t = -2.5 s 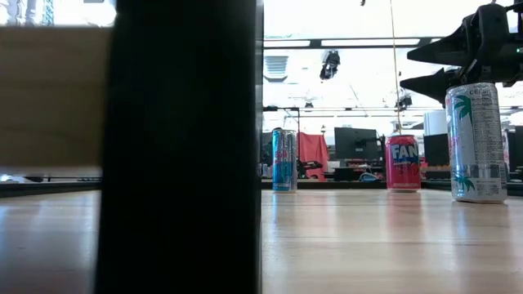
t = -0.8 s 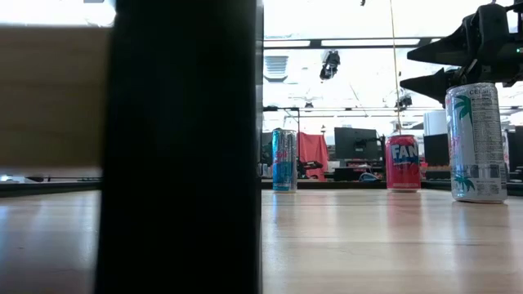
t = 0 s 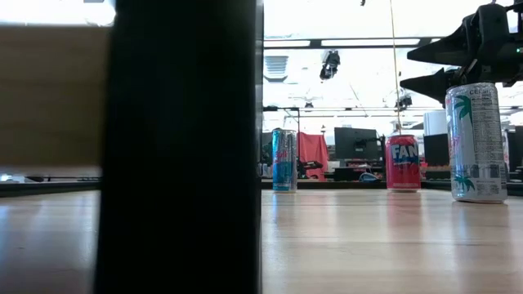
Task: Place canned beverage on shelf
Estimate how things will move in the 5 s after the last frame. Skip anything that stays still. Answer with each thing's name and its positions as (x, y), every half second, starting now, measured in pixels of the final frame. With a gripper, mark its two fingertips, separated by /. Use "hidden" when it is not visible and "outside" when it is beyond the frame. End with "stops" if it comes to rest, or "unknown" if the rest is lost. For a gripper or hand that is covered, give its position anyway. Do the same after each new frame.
left gripper: outside outside outside outside outside outside (287, 47)/(242, 59) (297, 89)/(260, 104) (317, 81)/(287, 99) (307, 57)/(283, 76) outside

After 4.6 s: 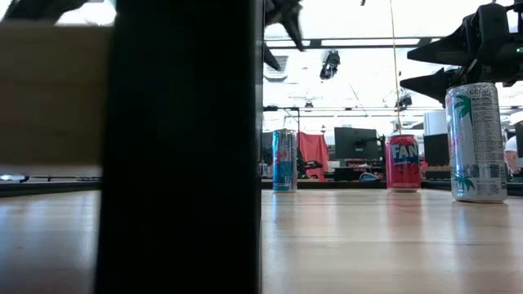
right gripper: (407, 56)/(400, 83) (407, 56)/(400, 83) (407, 56)/(400, 83) (407, 56)/(400, 83) (407, 56)/(400, 83) (407, 56)/(400, 83) (407, 57)/(400, 82) (406, 59)/(400, 81) (414, 65)/(401, 76) (432, 77)/(406, 64) (450, 77)/(408, 64)

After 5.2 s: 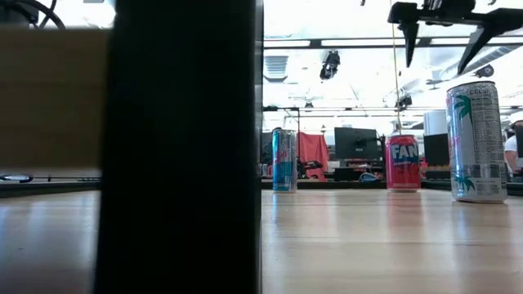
white Celsius can: (476, 143) (476, 143) (476, 143) (476, 143) (476, 143) (476, 143) (476, 142) (451, 136) (404, 131) (364, 131) (317, 130)
right gripper: (458, 74)/(408, 68) (444, 87)/(393, 85) (447, 90)/(393, 94) (471, 81)/(411, 90) (505, 74)/(439, 81) (515, 90)/(448, 95) (504, 111)/(448, 114) (478, 111)/(438, 109) (417, 103)/(402, 104) (369, 101)/(361, 102) (325, 99)/(314, 101)

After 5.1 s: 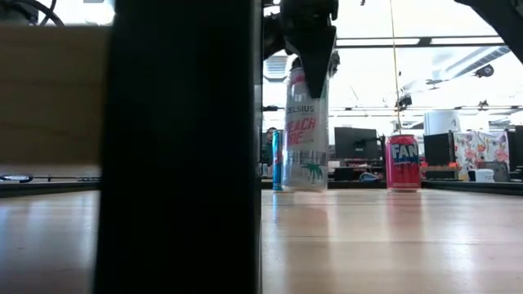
white Celsius can: (306, 129) (278, 133) (258, 135) (252, 137) stops
right gripper: (315, 98)/(304, 100) (293, 103)/(270, 103) (279, 105)/(247, 104) (271, 103)/(240, 102) (282, 94)/(287, 106) (317, 82)/(345, 90) (406, 81)/(462, 76) (501, 78)/(516, 67) outside outside outside

